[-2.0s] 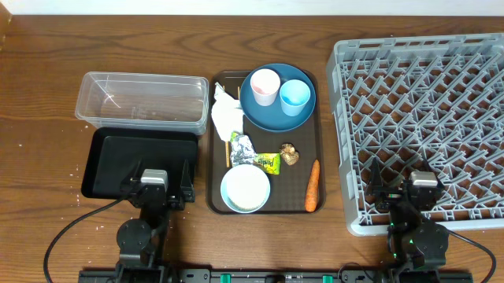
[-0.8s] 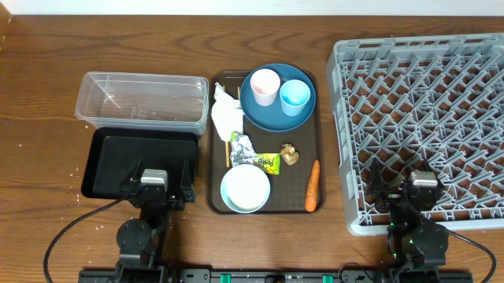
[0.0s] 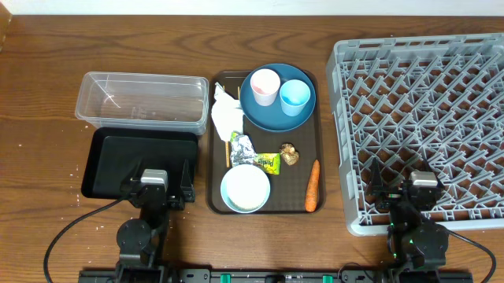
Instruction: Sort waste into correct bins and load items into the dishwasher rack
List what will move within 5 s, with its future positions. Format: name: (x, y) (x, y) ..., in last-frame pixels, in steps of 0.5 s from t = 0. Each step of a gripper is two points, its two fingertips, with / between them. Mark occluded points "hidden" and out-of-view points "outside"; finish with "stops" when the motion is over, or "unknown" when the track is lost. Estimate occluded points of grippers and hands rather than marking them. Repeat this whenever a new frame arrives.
robot's left gripper: (143, 161)/(184, 161) (143, 161)/(184, 161) (143, 161)/(184, 161) (143, 161)/(184, 161) (143, 165)/(184, 164) (141, 145)/(186, 147) (178, 127)/(220, 130) (207, 127)/(245, 132) (219, 140)/(248, 137) (222, 143)/(251, 142) (225, 144)/(252, 143)

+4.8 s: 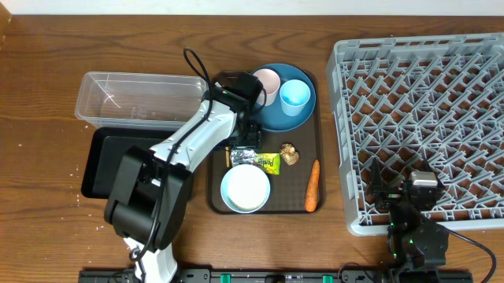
yellow-green foil wrapper: (252, 155) (254, 155) (255, 155) (256, 156) (257, 153) (252, 143) (238, 127) (184, 93) (145, 91) (132, 105) (132, 108)
robot's left gripper: (224, 146)/(251, 144) (227, 142)/(255, 141) (231, 148)/(258, 147) (234, 147)/(253, 147) (240, 147)/(246, 147) (242, 147)/(243, 147) (227, 116)/(228, 116) (160, 83)/(161, 83) (115, 92)/(115, 91) (99, 105)/(121, 90) (97, 101)/(131, 79)

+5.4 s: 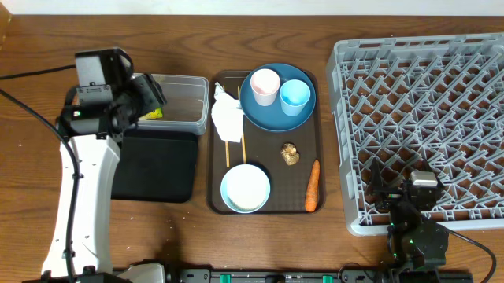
white napkin: (227, 114) (227, 114) (227, 114) (227, 114) (227, 114) (227, 113) (227, 112) (228, 111) (226, 101) (187, 75) (150, 67)
wooden chopstick: (242, 127) (242, 127) (242, 127) (242, 127) (241, 127) (238, 127) (235, 127) (232, 127) stops
robot's left gripper: (140, 102)/(159, 91) (196, 115)/(197, 114) (208, 120)/(223, 119) (220, 121)/(236, 120) (221, 118)/(237, 119) (222, 118)/(239, 120) (223, 123)/(241, 125) (230, 122)/(231, 122) (226, 109)/(227, 109) (194, 84)/(195, 84) (151, 88)/(152, 87)

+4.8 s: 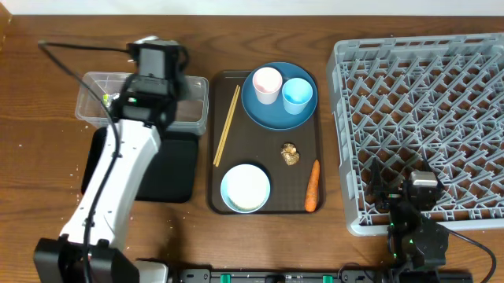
white napkin: (154, 60) (148, 76) (155, 102) stops
robot's left gripper: (159, 82)/(160, 82) (158, 94)/(160, 92) (152, 100)/(167, 89) (169, 129)/(186, 118) (222, 160)/(243, 157) (253, 177)/(273, 178) (254, 185)/(273, 188) (256, 188)/(275, 190) (259, 189)/(277, 192) (258, 197)/(275, 201) (259, 199)/(272, 202)

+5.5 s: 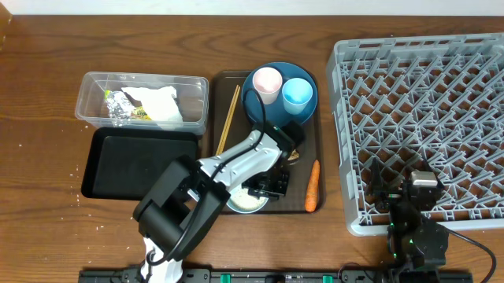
light blue bowl: (245, 189) (242, 187) (239, 186) (235, 183) (234, 180) (222, 167) (185, 154) (148, 141) (123, 134) (116, 139) (117, 144)
white rice: (247, 189) (243, 188) (240, 186) (237, 184) (235, 181) (223, 168) (187, 155) (150, 142) (124, 135) (116, 140) (117, 149)
robot's left gripper: (259, 198)/(268, 199) (258, 197)/(262, 198) (256, 193)/(259, 194) (256, 190)/(256, 190) (255, 190)/(256, 190) (253, 175)/(254, 175) (220, 153)/(221, 153) (169, 128)/(170, 128) (139, 121)/(139, 120) (134, 127)/(134, 126) (128, 129)/(129, 128)

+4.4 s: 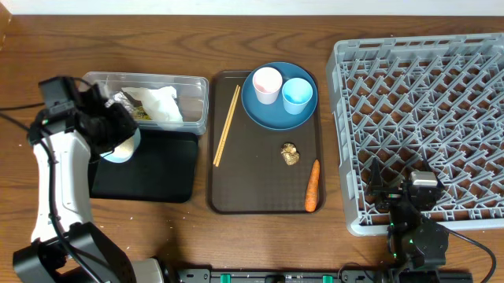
light blue bowl: (116, 138) (117, 143) (120, 139) (127, 133) (135, 137) (128, 138) (126, 142) (130, 134) (139, 137) (139, 142) (146, 149)
white rice: (116, 138) (117, 147) (122, 165) (127, 172) stops
robot's left gripper: (135, 127)/(135, 126) (131, 131)/(131, 130) (127, 128)/(128, 127) (132, 121)/(132, 121) (137, 126)/(137, 126) (129, 128)/(129, 127) (129, 132)/(129, 131) (131, 122)/(131, 121) (144, 126)/(144, 126) (147, 130)/(147, 130) (162, 140)/(163, 139)

